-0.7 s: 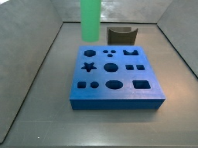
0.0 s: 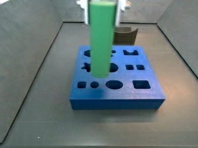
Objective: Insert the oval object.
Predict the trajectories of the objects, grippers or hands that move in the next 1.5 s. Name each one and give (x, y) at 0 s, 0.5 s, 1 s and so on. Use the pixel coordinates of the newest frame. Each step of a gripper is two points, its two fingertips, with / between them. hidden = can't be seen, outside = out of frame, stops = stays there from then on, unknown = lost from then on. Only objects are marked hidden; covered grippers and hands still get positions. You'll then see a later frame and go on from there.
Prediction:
green oval peg: (101, 40) (118, 53) (118, 58) (116, 71)
robot gripper: (88, 25)/(116, 26) (106, 41)/(133, 45) (107, 48)/(132, 51) (107, 61)/(129, 65)

